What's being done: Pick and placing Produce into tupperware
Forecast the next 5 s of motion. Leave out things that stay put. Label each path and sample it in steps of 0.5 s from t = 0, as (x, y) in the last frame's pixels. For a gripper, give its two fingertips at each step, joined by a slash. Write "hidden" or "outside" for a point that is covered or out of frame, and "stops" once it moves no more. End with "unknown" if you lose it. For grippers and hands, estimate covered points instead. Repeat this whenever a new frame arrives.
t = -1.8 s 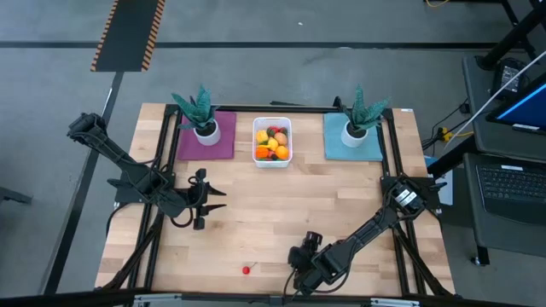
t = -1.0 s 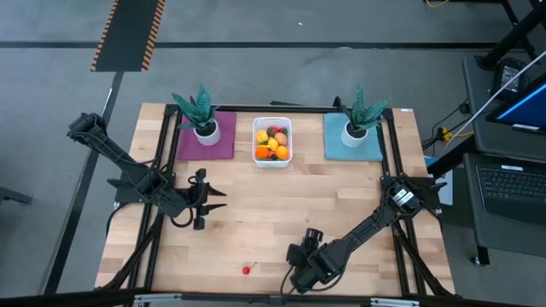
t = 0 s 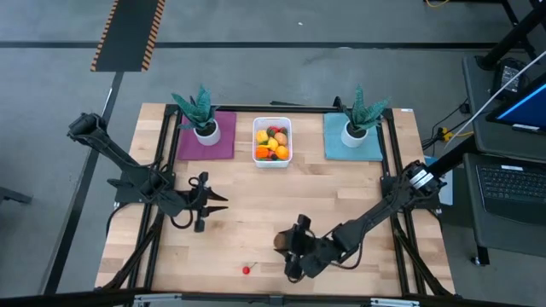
brown kiwi: (281, 241) (279, 235) (283, 215) (285, 186) (286, 170) (283, 156) (271, 149) hidden hidden hidden hidden
robot's left gripper: (229, 201)/(228, 207) (230, 208)/(229, 213) (233, 195)/(233, 196) (236, 175)/(236, 176) (235, 166)/(236, 169) stops
robot's right gripper: (276, 248)/(280, 234) (271, 241)/(273, 227) (275, 220)/(277, 207) (275, 190)/(282, 179) (276, 170)/(285, 162) (274, 156)/(283, 148) (261, 151)/(269, 142) (260, 154)/(267, 144) (261, 147)/(267, 138) (263, 144)/(269, 135) (262, 142)/(270, 132)

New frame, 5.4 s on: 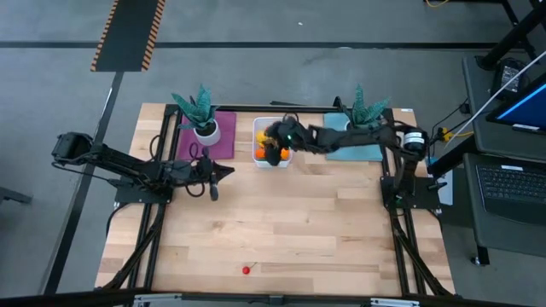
robot's left gripper: (235, 169)/(235, 170) (236, 176)/(236, 177) (234, 196)/(234, 196) (230, 209)/(230, 209) (231, 218)/(230, 221) (234, 242)/(234, 246) (235, 258)/(236, 264) (242, 253)/(243, 260) (242, 249)/(245, 261) (240, 261)/(244, 273) (245, 266)/(249, 278)
robot's right gripper: (264, 144)/(270, 134) (287, 165)/(293, 152) (302, 194)/(303, 179) (303, 202)/(303, 187) (303, 202)/(303, 187) (303, 203)/(303, 188) stops

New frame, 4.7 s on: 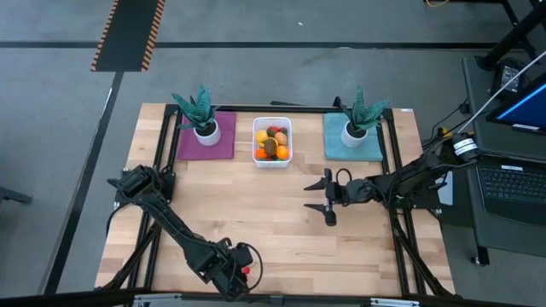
robot's left gripper: (242, 264)/(246, 276) (248, 268)/(251, 280) (243, 259)/(247, 271) (244, 260)/(248, 272) (245, 262)/(250, 273) (244, 261)/(249, 273) (246, 259)/(250, 270) (246, 259)/(249, 268) (246, 261)/(248, 267) (246, 262)/(248, 267) (244, 254)/(246, 261)

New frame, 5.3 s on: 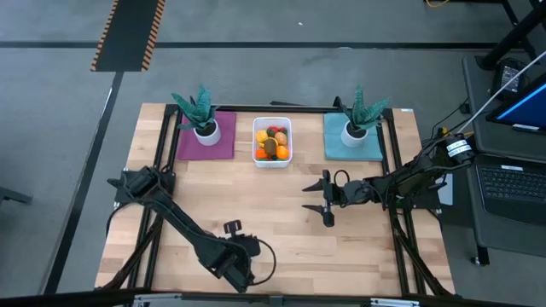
red cherry: hidden hidden (280, 241) (277, 224) (277, 206) (284, 187) (304, 175) (314, 182) stops
robot's left gripper: (249, 244)/(250, 250) (265, 239)/(266, 245) (283, 238)/(284, 244) (281, 220)/(280, 227) (280, 205)/(280, 212) (283, 180)/(284, 187) (284, 170)/(284, 171) (282, 188)/(283, 192) (275, 206)/(275, 209) (274, 212)/(274, 213) (274, 212)/(274, 213)
robot's right gripper: (302, 206)/(302, 192) (302, 205)/(302, 191) (303, 205)/(302, 190) (320, 208)/(319, 193) (320, 208)/(318, 193) (320, 208)/(318, 193) (319, 209)/(318, 193) (318, 208)/(317, 194) (310, 204)/(311, 190) (319, 196)/(322, 183) (322, 190)/(324, 177)

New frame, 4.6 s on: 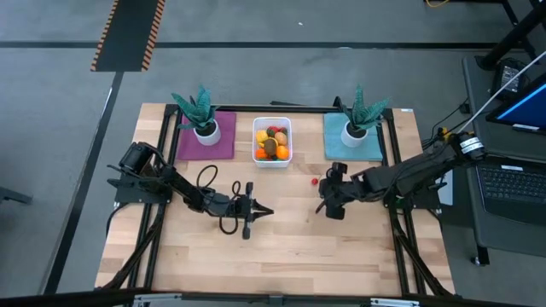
red cherry: (315, 182) (315, 182) hidden hidden hidden hidden hidden hidden (309, 172) (302, 168) (310, 170)
robot's left gripper: (274, 212)/(274, 213) (274, 212)/(274, 213) (273, 211)/(273, 215) (273, 211)/(273, 216) (273, 212)/(273, 214) (273, 213)/(273, 213) (273, 212)/(273, 214) (273, 211)/(273, 215) (273, 211)/(273, 215) (274, 212)/(273, 214) (259, 194)/(259, 195)
robot's right gripper: (321, 196)/(323, 183) (321, 188)/(323, 175) (318, 189)/(318, 176) (318, 192)/(316, 179) (317, 193)/(316, 181) (316, 193)/(315, 184) (316, 192)/(315, 185) (315, 191)/(315, 185) (308, 180)/(309, 175) (301, 172)/(301, 166) (307, 174)/(307, 168)

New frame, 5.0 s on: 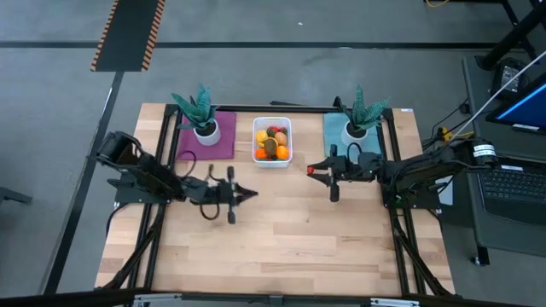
red cherry: (310, 170) (309, 163) (292, 148) (280, 136) stops
robot's left gripper: (259, 194)/(259, 195) (251, 170)/(252, 172) (251, 169)/(251, 169) (251, 169)/(252, 171) (251, 168)/(252, 172) (251, 168)/(252, 172) (251, 169)/(252, 171) (251, 174)/(251, 174) stops
robot's right gripper: (307, 174)/(307, 168) (308, 166)/(309, 161) (292, 154)/(294, 149) (275, 135)/(277, 131) (277, 140)/(280, 136) (278, 140)/(280, 136) (277, 136)/(279, 131) (273, 139)/(275, 134) stops

